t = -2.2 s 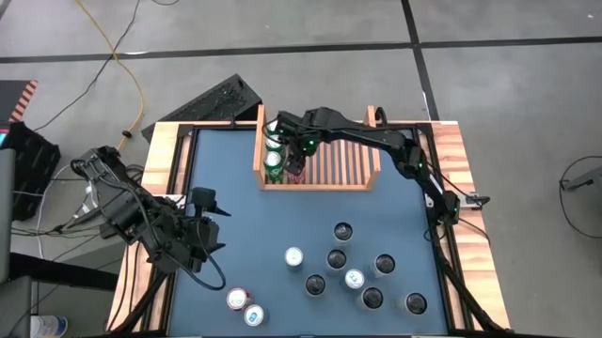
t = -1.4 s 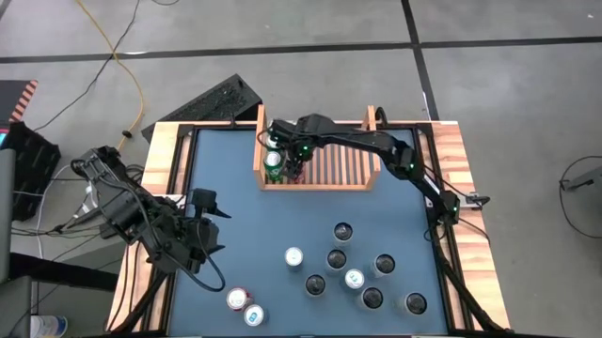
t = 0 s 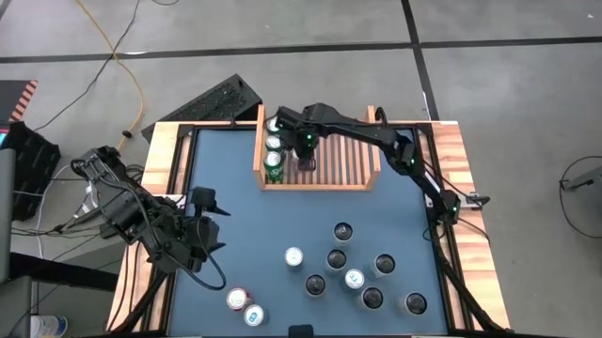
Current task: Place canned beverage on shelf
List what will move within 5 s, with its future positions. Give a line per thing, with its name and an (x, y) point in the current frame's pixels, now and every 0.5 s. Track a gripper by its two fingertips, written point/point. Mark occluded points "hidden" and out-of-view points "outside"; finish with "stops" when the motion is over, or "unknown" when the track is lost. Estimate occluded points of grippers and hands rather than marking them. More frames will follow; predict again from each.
robot's left gripper: (231, 216)/(226, 243) (232, 213)/(228, 240) (232, 212)/(228, 239) (232, 212)/(228, 239) (232, 212)/(228, 239) (232, 212)/(228, 239) (230, 212)/(228, 239) (230, 212)/(227, 239) (231, 211)/(228, 239) (230, 212)/(229, 239) (223, 225)/(223, 252)
robot's right gripper: (301, 155)/(301, 148) (297, 151)/(297, 144) (296, 149)/(296, 142) (296, 150)/(296, 139) (296, 151)/(295, 136) (300, 144)/(300, 130) (301, 154)/(301, 149) (299, 148)/(299, 146) (301, 149)/(301, 147) (320, 197)/(320, 192) (322, 239)/(320, 225)

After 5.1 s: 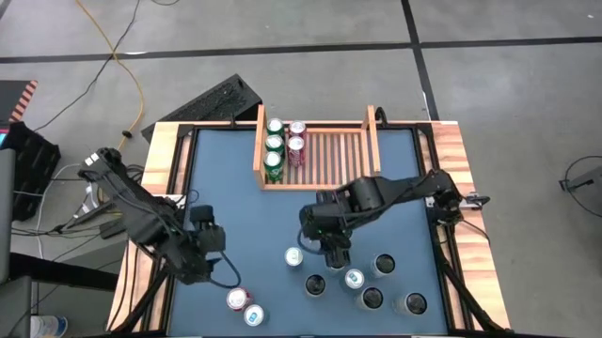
red soda can: (240, 300) (240, 300) (240, 299) (241, 299) (241, 299) hidden hidden hidden (271, 217) (272, 219) (273, 223)
robot's left gripper: (223, 232)/(222, 257) (233, 263)/(225, 289) (244, 287)/(229, 311) (245, 290)/(227, 310) (249, 292)/(231, 310) (251, 295)/(234, 310) (250, 274)/(235, 287) (260, 246)/(244, 257) (272, 228)/(255, 237) (278, 223)/(262, 232) (281, 219)/(263, 230)
robot's right gripper: (322, 245)/(320, 231) (322, 265)/(320, 250) (321, 264)/(319, 249) (320, 260)/(318, 245) (320, 259)/(318, 244) (320, 259)/(318, 244) (321, 256)/(319, 241) (324, 248)/(322, 233) (326, 237)/(324, 222) (325, 227)/(323, 212) (326, 232)/(324, 217)

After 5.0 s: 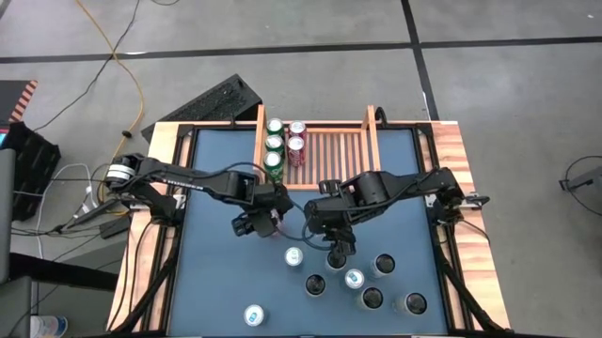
red soda can: (273, 223) (272, 224) (272, 224) (272, 224) (272, 224) (271, 224) (270, 224) (270, 224) (270, 225) (273, 222) (277, 208)
robot's left gripper: (281, 219)/(263, 230) (283, 215)/(265, 229) (256, 214)/(243, 236) (239, 231)/(232, 259) stops
robot's right gripper: (326, 232)/(324, 217) (326, 232)/(323, 215) (303, 235)/(293, 220) (281, 222)/(271, 209) (280, 224)/(267, 216) (278, 225)/(262, 220) (275, 221)/(260, 217) (273, 220)/(259, 216) (278, 220)/(264, 216) (276, 217)/(269, 209) (279, 208)/(275, 197)

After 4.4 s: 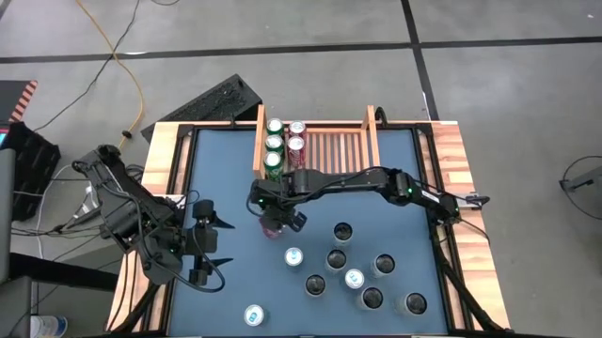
red soda can: (272, 225) (276, 211) (281, 197) (287, 188) (292, 179) (297, 172) stops
robot's right gripper: (277, 218)/(268, 211) (277, 210)/(273, 200) (283, 191)/(280, 180) (289, 179)/(287, 168) (299, 170)/(298, 160) (302, 165)/(301, 155) (301, 158)/(299, 147) (299, 163)/(297, 153) (298, 163)/(297, 153) stops

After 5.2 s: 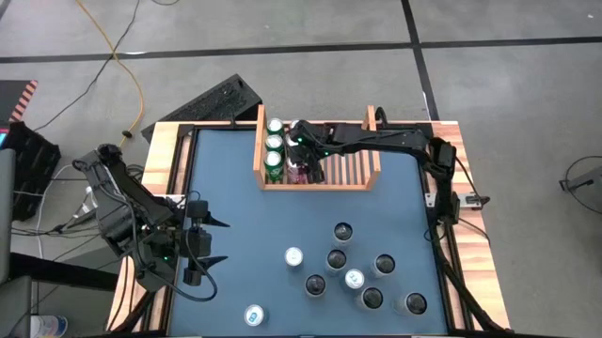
robot's left gripper: (231, 228)/(228, 257) (231, 228)/(228, 257) (231, 227)/(229, 256) (231, 226)/(230, 255) (231, 226)/(230, 255) (231, 225)/(229, 254) (231, 225)/(229, 254) (231, 225)/(229, 254) (231, 224)/(230, 253) (235, 215)/(236, 244) (238, 198)/(244, 226)
robot's right gripper: (300, 167)/(297, 152) (308, 146)/(308, 136) (313, 120)/(313, 119) (310, 120)/(310, 120) (305, 120)/(305, 119) (313, 123)/(313, 123) (308, 127)/(308, 127) (311, 127)/(311, 127) (340, 154)/(340, 154) (355, 206)/(357, 199) (363, 240)/(363, 229)

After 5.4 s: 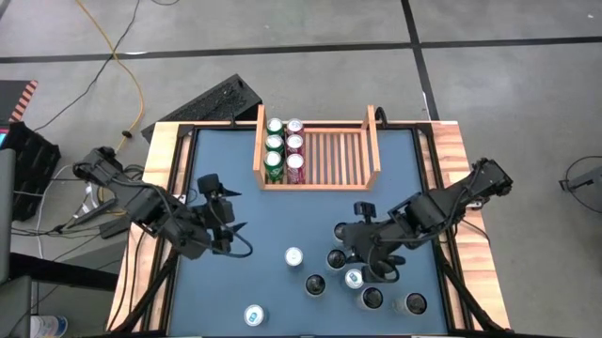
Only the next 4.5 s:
robot's left gripper: (243, 195)/(248, 221) (260, 208)/(261, 234) (257, 217)/(257, 245) (258, 220)/(257, 248) (260, 230)/(257, 258) (261, 226)/(258, 254) (263, 227)/(259, 254) stops
robot's right gripper: (346, 255)/(346, 244) (334, 261)/(331, 250) (323, 259)/(320, 248) (316, 263)/(313, 252) (317, 245)/(315, 231) (350, 245)/(352, 226) (345, 232)/(346, 213) (344, 236)/(345, 218) (342, 237)/(342, 219) (339, 238)/(339, 222)

